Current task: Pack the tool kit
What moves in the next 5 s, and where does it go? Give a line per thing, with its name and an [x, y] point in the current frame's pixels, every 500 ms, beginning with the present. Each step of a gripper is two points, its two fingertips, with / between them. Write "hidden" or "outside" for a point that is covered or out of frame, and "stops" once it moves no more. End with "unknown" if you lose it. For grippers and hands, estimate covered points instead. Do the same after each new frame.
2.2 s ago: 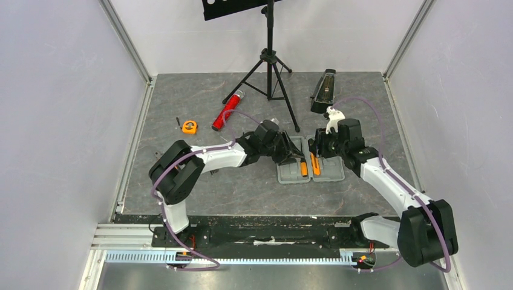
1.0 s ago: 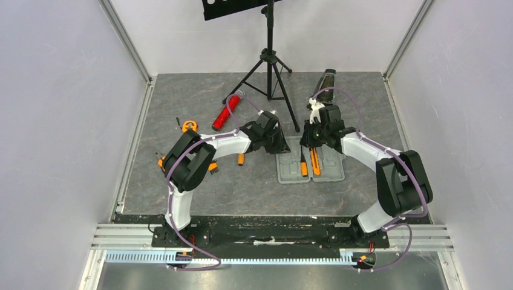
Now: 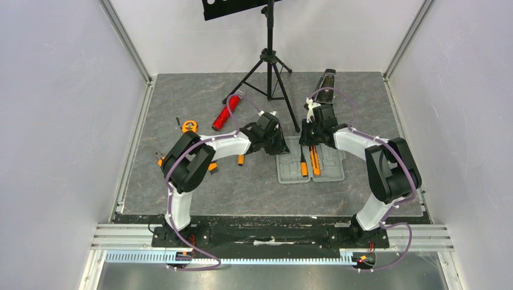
grey tool case: [310, 159] [310, 159] [311, 160] [311, 160] [311, 160] [311, 160] [310, 160] [309, 159] [307, 159] [301, 164] [296, 169]
orange-handled screwdriver: [303, 161] [303, 162] [304, 162] [305, 163] [305, 163] [305, 163] [304, 162] [303, 161] [301, 162] [296, 167] [293, 171]
orange utility knife: [314, 159] [314, 159] [315, 159] [315, 159] [315, 159] [315, 159] [314, 159] [314, 158] [312, 158] [305, 161] [301, 164]
robot's left gripper: [286, 152]/[289, 151] [285, 152]/[288, 151] [285, 151]/[288, 150] [287, 145]/[291, 145] [302, 142]/[303, 142] [303, 145]/[303, 145] [304, 144]/[304, 144] [303, 144]/[303, 144] [302, 143]/[302, 143] [288, 155]/[288, 155] [276, 145]/[282, 145]
robot's right gripper: [300, 141]/[302, 141] [301, 143]/[301, 143] [301, 145]/[303, 145] [303, 140]/[305, 140] [305, 163]/[305, 163] [304, 164]/[305, 164] [304, 165]/[304, 165] [305, 164]/[305, 164] [305, 163]/[305, 163] [296, 173]/[296, 172] [295, 162]/[297, 162]

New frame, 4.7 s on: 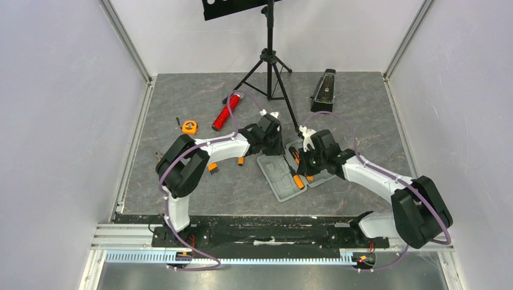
robot's left gripper: [282, 152]/[284, 152] [277, 148]/[281, 148] [279, 152]/[282, 152] [279, 152]/[282, 152] [280, 153]/[282, 152] [281, 151]/[284, 150] [283, 154]/[283, 154] [284, 154]/[284, 154] [284, 155]/[284, 155] [284, 154]/[284, 154] [255, 131]/[267, 130]
robot's right gripper: [297, 172]/[298, 171] [295, 166]/[297, 165] [297, 174]/[298, 174] [296, 175]/[298, 174] [297, 175]/[298, 174] [295, 174]/[296, 173] [294, 177]/[295, 176] [294, 176]/[295, 176] [295, 176]/[296, 176] [294, 176]/[296, 175] [289, 155]/[298, 150]

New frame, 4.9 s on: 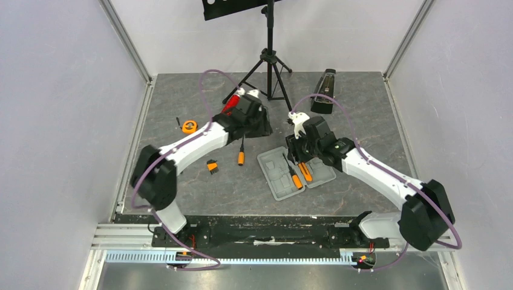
orange-handled screwdriver: [242, 149] [242, 149] [242, 149] [248, 142] [262, 144] [271, 153] hidden hidden [288, 164] stops
robot's left gripper: [260, 133]/[271, 132] [227, 152]/[242, 150] [235, 159]/[244, 158] [239, 154]/[243, 154] [249, 144]/[251, 148] [256, 152]/[257, 157] [262, 156]/[262, 161] [261, 149]/[261, 159] [242, 133]/[259, 150] [234, 139]/[254, 139] [241, 145]/[260, 142]
robot's right gripper: [289, 157]/[297, 152] [295, 155]/[309, 149] [299, 154]/[313, 149] [301, 152]/[315, 147] [297, 149]/[309, 140] [286, 158]/[293, 147] [283, 166]/[285, 159] [284, 165]/[284, 165] [293, 170]/[293, 170] stops

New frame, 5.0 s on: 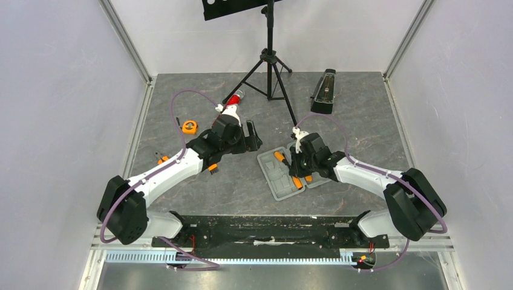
robot's left gripper: [242, 145]/[261, 142] [246, 148]/[264, 145] [264, 152]/[276, 149] [270, 155]/[283, 152] [272, 154]/[285, 152] [278, 152]/[290, 148] [273, 144]/[286, 141] [276, 152]/[281, 151] [279, 157]/[279, 157] stops

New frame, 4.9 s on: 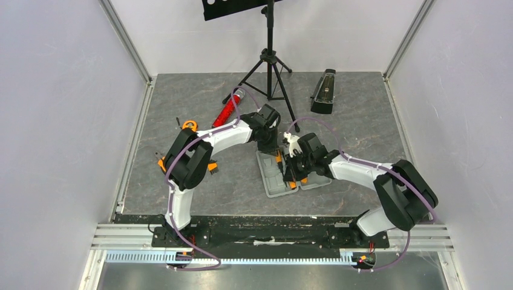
robot's left gripper: [277, 155]/[277, 155] [276, 155]/[276, 155] [276, 154]/[277, 154] [273, 150]/[277, 150] [277, 149]/[278, 149] [277, 153]/[277, 153] [277, 153]/[277, 153] [274, 138]/[282, 138] [235, 129]/[248, 125] [228, 145]/[241, 141] [221, 144]/[234, 140]
robot's right gripper: [285, 180]/[285, 180] [287, 180]/[287, 180] [287, 176]/[288, 176] [288, 171]/[290, 170] [289, 181]/[290, 180] [289, 182]/[289, 182] [289, 182]/[289, 182] [290, 164]/[293, 163] [300, 178]/[306, 175] [290, 179]/[295, 176] [295, 156]/[295, 156]

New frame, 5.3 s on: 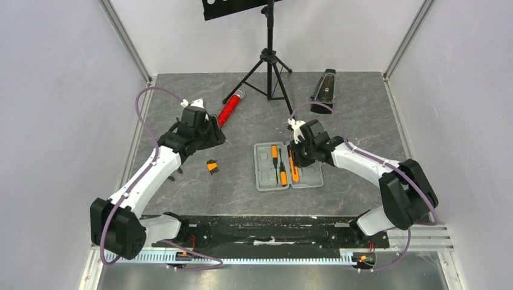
robot's right gripper: [294, 163]/[295, 163] [292, 162]/[294, 161] [294, 164]/[296, 163] [291, 157]/[296, 155] [291, 160]/[294, 159] [291, 163]/[292, 162] [290, 163]/[291, 163] [285, 155]/[289, 153] [290, 161]/[294, 159] [290, 164]/[293, 163] [289, 164]/[291, 164]

